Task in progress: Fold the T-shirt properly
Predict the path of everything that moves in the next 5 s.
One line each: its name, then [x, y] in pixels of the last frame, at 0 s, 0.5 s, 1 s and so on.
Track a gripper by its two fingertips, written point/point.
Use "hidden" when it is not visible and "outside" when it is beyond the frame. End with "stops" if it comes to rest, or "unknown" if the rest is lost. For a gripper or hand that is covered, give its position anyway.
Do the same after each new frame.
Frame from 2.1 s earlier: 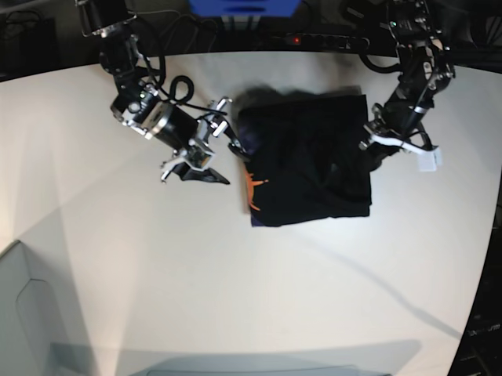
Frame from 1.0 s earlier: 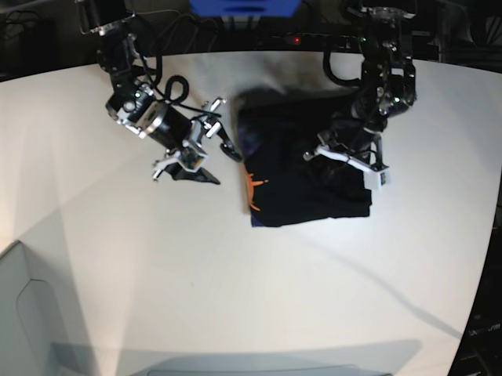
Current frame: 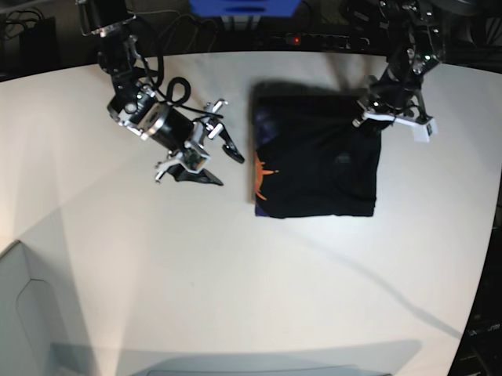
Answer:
black T-shirt with orange print: [317, 157] [317, 157] [317, 157] [317, 157] [317, 157] [317, 157] [317, 157] [317, 157] [325, 150] [335, 144] [342, 140]
robot's left gripper: [376, 129]/[367, 135] [436, 112]/[427, 127] [397, 151]/[386, 164] [388, 133]/[384, 139] [387, 141]/[387, 141] [384, 131]/[381, 135] [396, 131]/[384, 146] [376, 134]/[364, 149] [376, 131]/[375, 133] [401, 125]/[400, 127] [408, 121]/[407, 122]
robot's right gripper: [241, 159]/[223, 180] [241, 159]/[223, 180] [246, 160]/[228, 181] [256, 160]/[238, 180] [258, 156]/[240, 176] [258, 156]/[240, 176] [258, 155]/[239, 176] [257, 155]/[239, 175] [257, 152]/[238, 172] [317, 123]/[301, 147] [319, 127]/[319, 128]

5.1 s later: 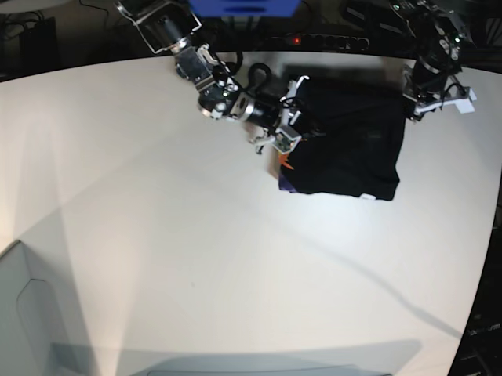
black T-shirt with orange print: [344, 139] [348, 136] [350, 136] [349, 136] [344, 138] [339, 140] [336, 141] [334, 141] [331, 144] stops
robot's left gripper: [416, 115]/[416, 117] [418, 98]/[417, 99] [423, 99]/[423, 101] [431, 101]/[431, 103] [447, 103]/[445, 114] [424, 155]/[423, 178] [416, 146]/[415, 170] [391, 145]/[378, 166] [373, 154]/[367, 162] [397, 156]/[375, 176] [402, 154]/[380, 175]
robot's right gripper: [318, 129]/[317, 130] [319, 130]/[318, 132] [319, 130]/[318, 132] [321, 130]/[320, 131] [319, 131]/[319, 132] [317, 145]/[312, 151] [287, 162]/[272, 178] [242, 185]/[222, 199] [157, 204]/[135, 209] [158, 201]/[136, 206] [155, 201]/[134, 206]

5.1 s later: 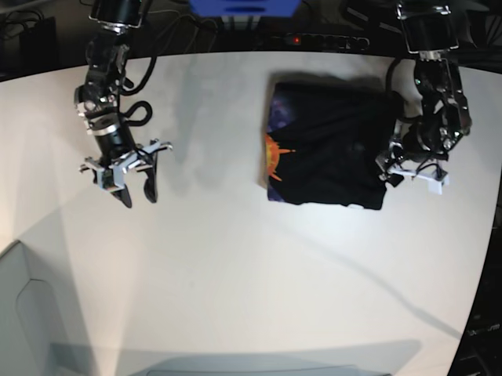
black T-shirt with orange print: [329, 146] [278, 152] [221, 166] [206, 167] [194, 168] stops
robot's left gripper: [394, 156]/[374, 172] [342, 185]/[337, 186] [216, 212]/[213, 207] [183, 228]/[175, 204] [203, 313]/[178, 279] [424, 196]/[388, 196] [444, 85]/[444, 85] [430, 8]/[430, 8] outside outside [342, 12]/[342, 12]
robot's right gripper: [154, 200]/[132, 205] [97, 205]/[76, 204] [41, 184]/[23, 178] [36, 172]/[18, 165] [44, 172]/[26, 165] [74, 157]/[65, 154] [105, 139]/[103, 138] [102, 94]/[100, 93] [80, 18]/[79, 18] outside outside

